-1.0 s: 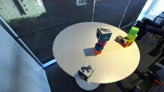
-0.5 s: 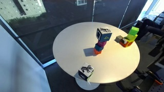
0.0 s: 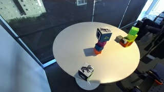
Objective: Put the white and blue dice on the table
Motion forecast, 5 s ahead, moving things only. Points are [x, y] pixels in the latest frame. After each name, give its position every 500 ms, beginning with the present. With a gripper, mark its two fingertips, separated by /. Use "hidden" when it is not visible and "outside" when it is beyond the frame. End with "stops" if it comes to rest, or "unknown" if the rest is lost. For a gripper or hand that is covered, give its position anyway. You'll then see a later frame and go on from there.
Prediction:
gripper: [147, 52]/[143, 62] [139, 39]/[129, 46] [134, 29]/[121, 34] [130, 22]/[115, 26] [123, 22]/[109, 26] [116, 25]/[103, 28] [110, 26]/[98, 28] [109, 27]/[98, 29] [109, 27]/[98, 29] [109, 28]/[98, 31] [110, 30]/[100, 33]

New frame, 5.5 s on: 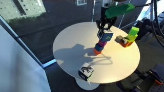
white and blue dice: [105, 35] [106, 34] [108, 29] [110, 26] [104, 29] [96, 34] [93, 34] stops
gripper: [109, 30]/[102, 32] [109, 30]/[105, 31] [110, 25]/[108, 26] [112, 22]/[109, 22] [114, 20]/[109, 21] [118, 18]/[106, 20] [117, 18]/[105, 20] [119, 20]/[106, 23] [122, 22]/[109, 25] [132, 24]/[119, 28] [146, 23]/[133, 28]

